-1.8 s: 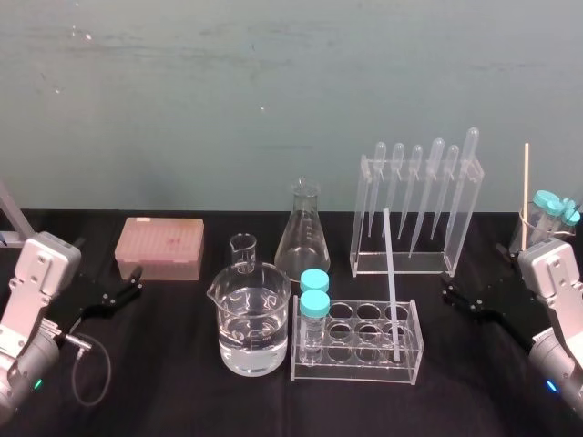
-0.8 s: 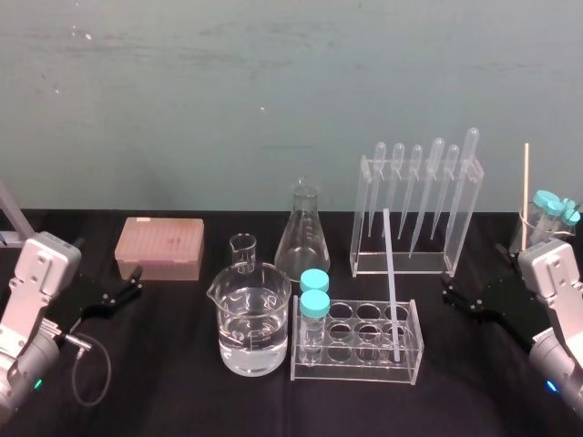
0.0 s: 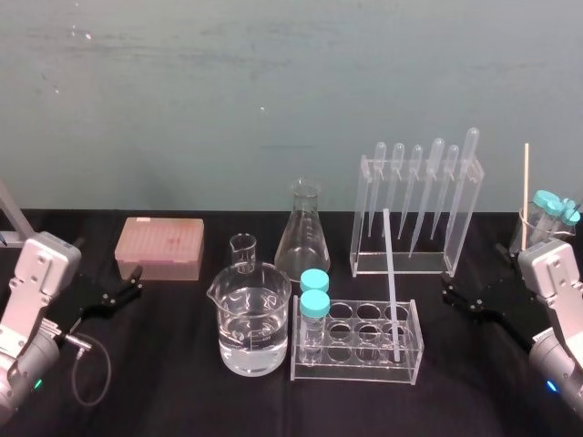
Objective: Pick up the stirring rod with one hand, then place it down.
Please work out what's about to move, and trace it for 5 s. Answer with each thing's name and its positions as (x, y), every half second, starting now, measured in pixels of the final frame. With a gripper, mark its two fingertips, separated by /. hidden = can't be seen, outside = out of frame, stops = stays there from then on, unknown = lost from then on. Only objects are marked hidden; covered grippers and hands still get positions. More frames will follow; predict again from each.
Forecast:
translucent white stirring rod: (392, 285) (392, 285) (392, 285) (392, 285) (392, 285) (392, 285) (392, 285) (392, 285) (392, 285) (393, 285) (388, 257)
robot's right gripper: (442, 273)/(492, 248) (446, 267)/(497, 243) (427, 243)/(479, 214) (393, 230)/(438, 202) (366, 233)/(399, 217) (360, 238)/(391, 224) (360, 238)/(391, 224) (364, 235)/(385, 226) (374, 233)/(380, 230) (376, 233)/(380, 231) (373, 211)/(376, 209)

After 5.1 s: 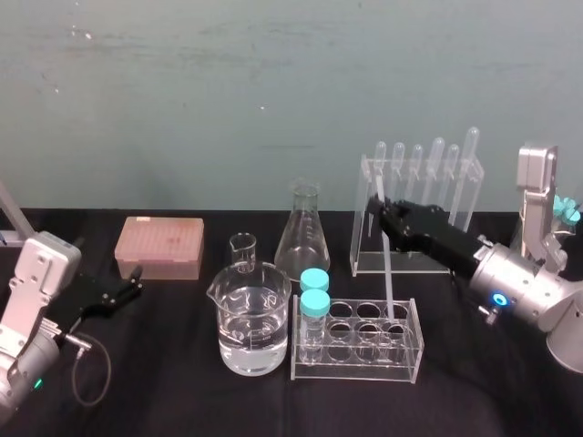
translucent white stirring rod: (386, 249) (382, 202) (396, 216) (403, 224) stops
robot's right gripper: (369, 201)/(373, 199) (366, 153)/(369, 150) (384, 178)/(388, 175) stops

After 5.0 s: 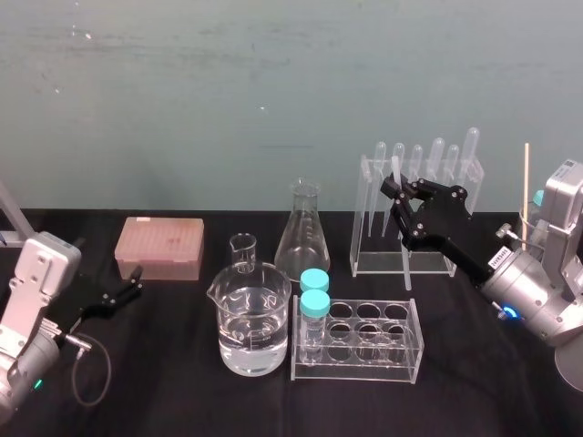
translucent white stirring rod: (402, 223) (400, 229) (392, 244) (383, 259) (379, 274) (379, 277) (378, 287) stops
robot's right gripper: (384, 179)/(388, 176) (382, 184)/(386, 181) (370, 199)/(374, 195) (360, 216)/(364, 212) (355, 235)/(358, 231) (355, 236)/(358, 233) (349, 238)/(360, 227) (340, 245)/(366, 219) (337, 249)/(371, 216) (337, 249)/(371, 216) (361, 222)/(401, 192)

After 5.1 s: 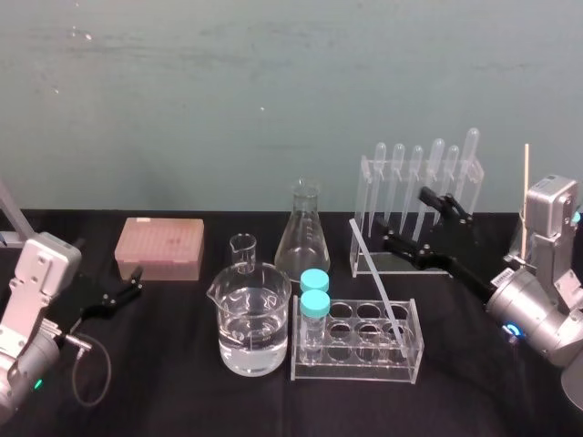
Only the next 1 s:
robot's right gripper: (374, 216)/(417, 190) (402, 247)/(444, 228) (401, 245)/(444, 226)

